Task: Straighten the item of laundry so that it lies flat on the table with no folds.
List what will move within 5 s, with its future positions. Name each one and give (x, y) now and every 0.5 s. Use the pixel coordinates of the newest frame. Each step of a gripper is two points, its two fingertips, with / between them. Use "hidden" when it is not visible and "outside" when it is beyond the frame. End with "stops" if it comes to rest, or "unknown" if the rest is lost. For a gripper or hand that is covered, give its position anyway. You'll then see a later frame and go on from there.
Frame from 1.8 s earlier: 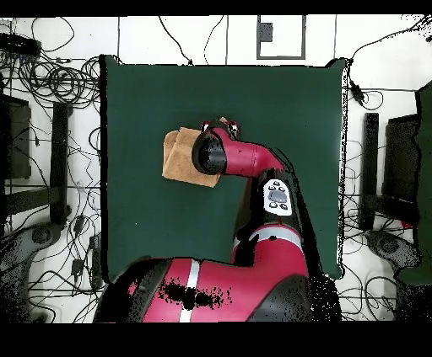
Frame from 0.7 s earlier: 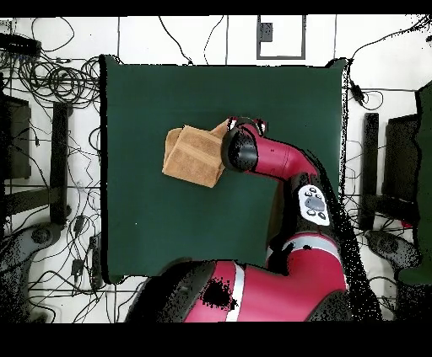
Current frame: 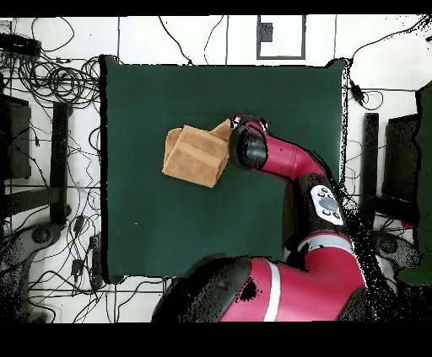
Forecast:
gripper: (244, 113)/(257, 116) (241, 111)/(253, 114) (230, 115)/(242, 119) (208, 116)/(221, 119) (208, 115)/(221, 119) (207, 117)/(219, 120) (205, 124)/(217, 127) (206, 124)/(219, 126) (210, 123)/(223, 126) (213, 123)/(226, 125) (216, 122)/(229, 124)

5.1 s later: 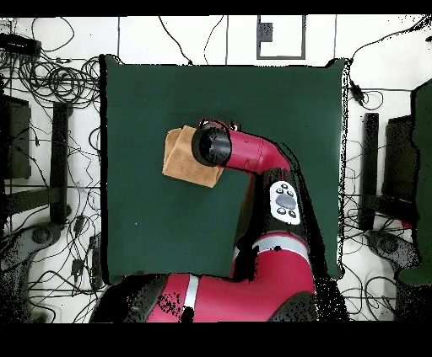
gripper: (216, 122)/(229, 124) (221, 123)/(223, 123) (222, 122)/(222, 122) (223, 122)/(223, 122) (242, 122)/(242, 122) (260, 118)/(260, 118) (263, 94)/(263, 94) (264, 89)/(264, 89) (253, 101)/(253, 101) (235, 115)/(235, 115) (221, 126)/(233, 130)

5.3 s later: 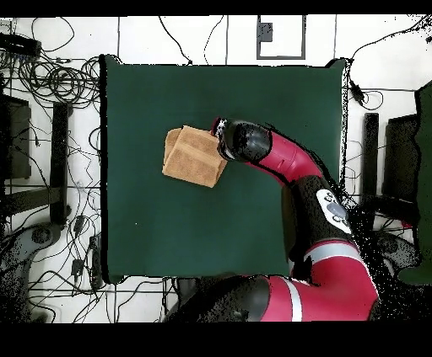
gripper: (220, 124)/(232, 129) (209, 120)/(221, 124) (203, 122)/(216, 125) (210, 121)/(223, 123) (218, 118)/(231, 120) (223, 116)/(237, 117) (226, 113)/(239, 115) (232, 114)/(245, 116) (231, 112)/(243, 117) (223, 116)/(234, 121) (215, 113)/(227, 118)

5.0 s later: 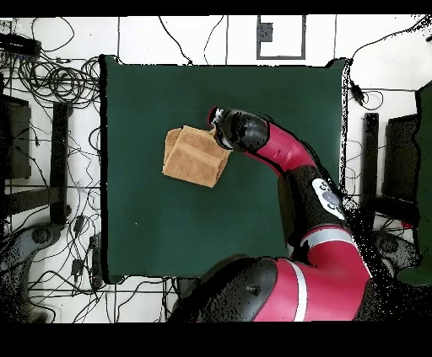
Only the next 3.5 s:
gripper: (215, 113)/(227, 118) (208, 117)/(219, 121) (203, 120)/(215, 124) (207, 115)/(220, 120) (208, 113)/(221, 117) (212, 110)/(225, 114) (211, 107)/(224, 110) (210, 111)/(223, 114)

